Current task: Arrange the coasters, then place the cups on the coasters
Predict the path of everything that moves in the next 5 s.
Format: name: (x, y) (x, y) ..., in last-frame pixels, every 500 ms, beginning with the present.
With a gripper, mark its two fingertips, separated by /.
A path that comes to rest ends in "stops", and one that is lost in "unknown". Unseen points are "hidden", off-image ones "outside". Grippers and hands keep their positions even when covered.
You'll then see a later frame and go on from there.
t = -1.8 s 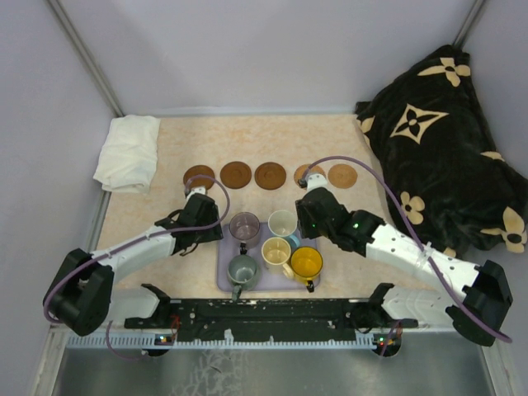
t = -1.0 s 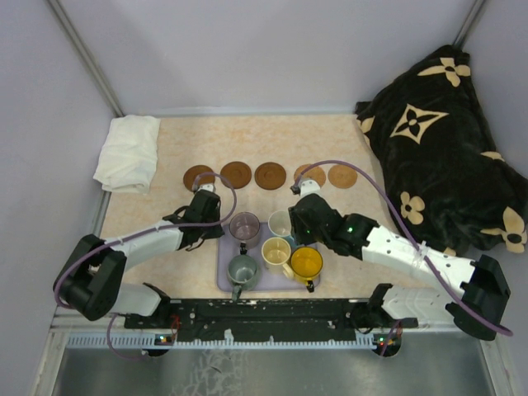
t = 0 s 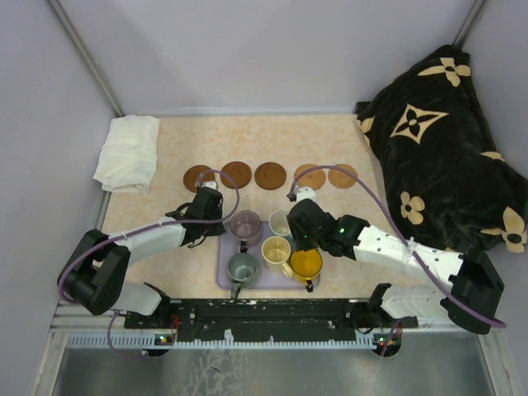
light blue mug: (284, 226) (284, 226) (288, 222) (304, 206) (340, 164) (343, 156) (343, 154) (345, 159) (346, 164) stops
robot's left gripper: (221, 228)/(222, 228) (219, 228)/(224, 227) (219, 228)/(225, 227) (217, 228)/(224, 227) (205, 229)/(223, 226) (191, 206)/(215, 200) (188, 199)/(212, 194) (188, 200)/(212, 194) (189, 202)/(213, 196) stops
robot's right gripper: (293, 240)/(301, 238) (289, 239)/(296, 236) (293, 235)/(295, 235) (304, 221)/(306, 220) (338, 177)/(340, 177) (342, 165)/(344, 165) (340, 161)/(342, 161) (343, 168)/(345, 168) (344, 174)/(347, 174) stops

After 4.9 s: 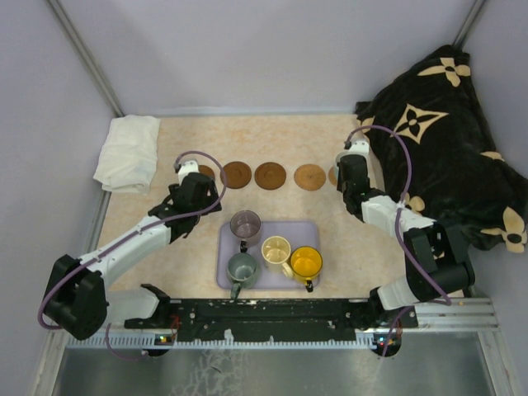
robot's right gripper: (347, 176)/(349, 177) (347, 172)/(350, 172) (347, 169)/(349, 169) (346, 171)/(349, 172) (346, 176)/(348, 176) (345, 175)/(349, 176) (340, 173)/(355, 174) (345, 169)/(361, 171) (346, 175)/(359, 177) stops

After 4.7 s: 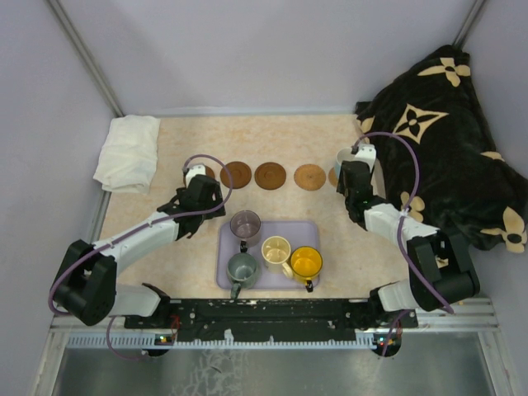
amber glass mug: (306, 264) (306, 264) (306, 264) (306, 264) (306, 264) (306, 264) (306, 264) (306, 264) (306, 263) (311, 251) (323, 224)
robot's left gripper: (197, 209)/(220, 205) (197, 210)/(219, 206) (196, 209)/(218, 205) (194, 211)/(217, 207) (196, 213)/(219, 209) (195, 217)/(218, 212) (195, 220)/(218, 215) stops
robot's right gripper: (346, 179)/(358, 181) (346, 180)/(359, 182) (351, 179)/(366, 182) (339, 202)/(353, 205) (312, 260)/(326, 258) (301, 285)/(314, 282) (305, 285)/(317, 283) (306, 285)/(317, 285) (307, 283)/(311, 282) (309, 279)/(313, 279) (319, 258)/(324, 257)

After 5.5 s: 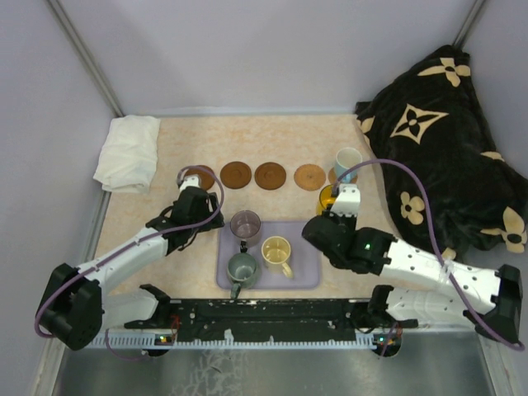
amber glass mug: (332, 202) (319, 179) (309, 160) (309, 162) (309, 165) stops
robot's right gripper: (332, 219)/(337, 219) (315, 191)/(319, 190) (310, 173)/(314, 172) (310, 174)/(313, 173) (309, 175)/(313, 174) (310, 180)/(314, 179) (310, 181)/(314, 180) (310, 181)/(314, 180) (306, 180)/(319, 180) (305, 172)/(323, 172) (313, 155)/(333, 156)

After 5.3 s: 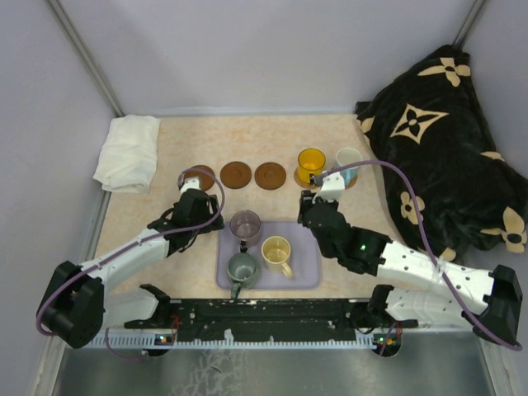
cream mug: (276, 254) (276, 254) (276, 254) (277, 254) (278, 251) (280, 245) (279, 201) hidden (266, 157) (270, 157) (269, 163)
robot's left gripper: (199, 223)/(221, 218) (199, 224)/(221, 219) (198, 225)/(221, 220) (198, 225)/(221, 220) (199, 226)/(221, 221) (199, 227)/(221, 222) (200, 227)/(222, 222) (199, 227)/(222, 221) (189, 223)/(213, 215) (177, 224)/(201, 214) (173, 225)/(197, 213)
robot's right gripper: (301, 199)/(315, 198) (293, 242)/(305, 238) (281, 268)/(293, 263) (281, 273)/(293, 267) (284, 269)/(290, 266) (288, 264)/(291, 263) (289, 224)/(293, 223) (269, 177)/(272, 177) (270, 168)/(272, 167) (271, 172)/(274, 172) (270, 175)/(273, 175)

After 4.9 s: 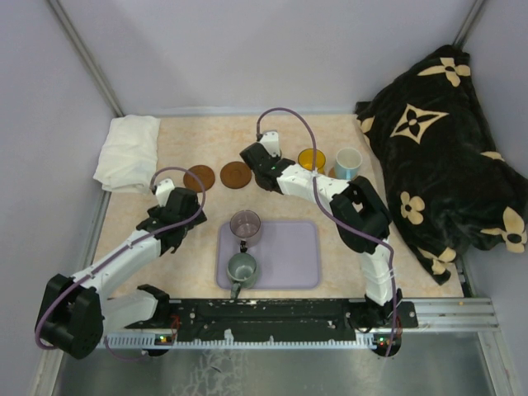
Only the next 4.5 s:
robot's left gripper: (173, 225)/(197, 213) (173, 225)/(197, 213) (173, 225)/(197, 213) (174, 226)/(198, 214) (174, 228)/(198, 216) (175, 227)/(199, 216) (182, 219)/(206, 211) (210, 231)/(232, 231) (225, 239)/(245, 242) (233, 245)/(248, 247)
robot's right gripper: (270, 175)/(273, 175) (269, 176)/(272, 176) (269, 180)/(271, 180) (269, 179)/(271, 179) (267, 178)/(275, 177) (262, 175)/(276, 174) (278, 159)/(297, 160) (297, 168)/(316, 169) (303, 174)/(323, 176) (308, 178)/(327, 180)

